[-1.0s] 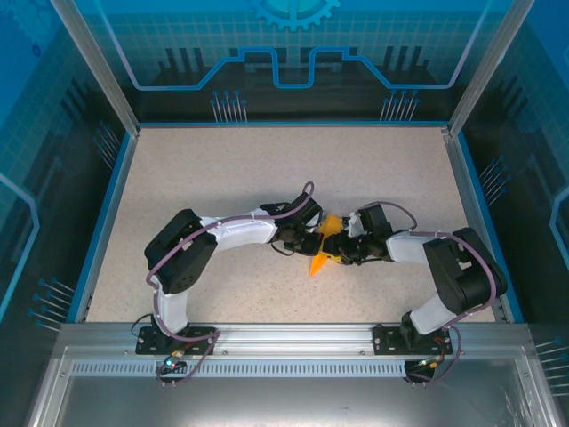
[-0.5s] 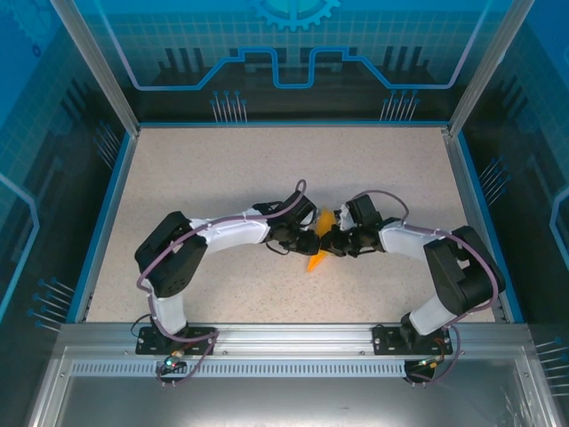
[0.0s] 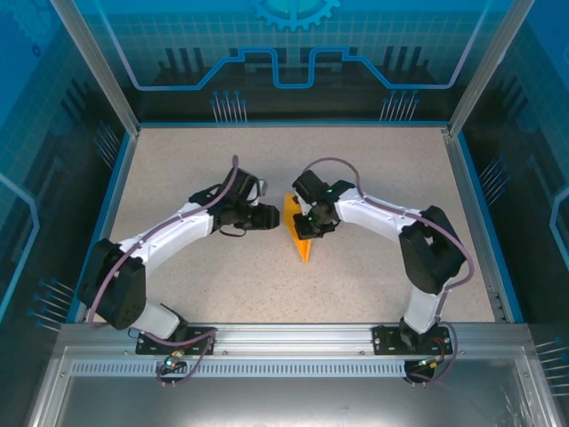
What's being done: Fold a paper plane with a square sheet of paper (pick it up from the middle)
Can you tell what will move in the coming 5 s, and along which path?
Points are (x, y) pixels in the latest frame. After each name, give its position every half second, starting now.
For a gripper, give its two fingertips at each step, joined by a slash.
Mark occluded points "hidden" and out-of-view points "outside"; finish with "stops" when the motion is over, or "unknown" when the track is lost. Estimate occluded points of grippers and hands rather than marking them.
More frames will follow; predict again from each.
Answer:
orange paper plane: (299, 225) (300, 238) (299, 237) (299, 235) (299, 234) (295, 230) stops
robot's left gripper: (263, 222)/(277, 221) (245, 235)/(261, 232) (247, 235)/(263, 232) (243, 230)/(262, 229) (242, 230)/(261, 229) (243, 229)/(262, 228) (252, 218)/(270, 216) (240, 211)/(261, 213) (189, 212)/(219, 210) (187, 205)/(216, 204) (191, 197)/(220, 197)
robot's right gripper: (302, 236)/(304, 235) (304, 245)/(309, 244) (303, 245)/(311, 242) (303, 239)/(313, 235) (302, 242)/(314, 237) (295, 235)/(308, 229) (288, 236)/(300, 230) (307, 215)/(324, 205) (361, 200)/(391, 195) (367, 198)/(397, 194) (366, 202)/(395, 197)

